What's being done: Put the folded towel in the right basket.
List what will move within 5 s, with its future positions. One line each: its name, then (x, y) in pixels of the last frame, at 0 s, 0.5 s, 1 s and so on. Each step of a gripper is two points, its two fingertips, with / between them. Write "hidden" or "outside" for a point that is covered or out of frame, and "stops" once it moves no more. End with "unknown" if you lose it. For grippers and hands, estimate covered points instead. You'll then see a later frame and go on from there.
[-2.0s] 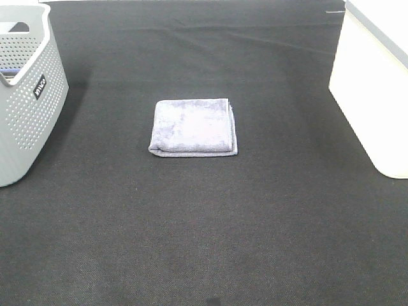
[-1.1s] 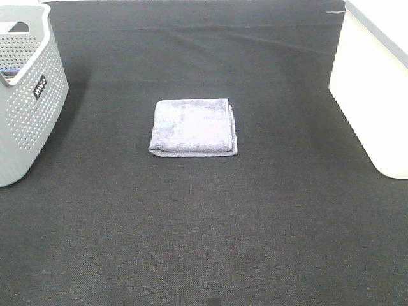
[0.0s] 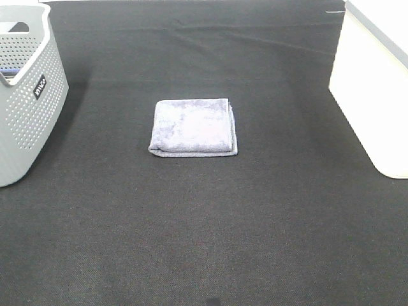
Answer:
black robot gripper: outside outside outside outside outside outside outside outside (255, 71)/(293, 71) (221, 99)/(257, 106) (207, 117)/(238, 123)

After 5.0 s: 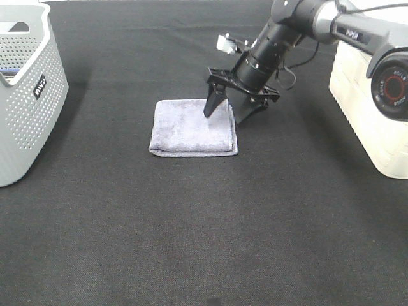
folded lavender towel: (193, 128) (193, 128) (193, 128) (193, 128) (199, 112) (225, 67) (283, 23) (362, 5) (404, 33) hidden hidden
black robot gripper: (207, 117)/(238, 123) (217, 117)/(247, 124) (214, 121)/(243, 129) (215, 127)/(226, 127) (215, 100)/(222, 100) (232, 48)/(239, 48) outside outside outside outside outside

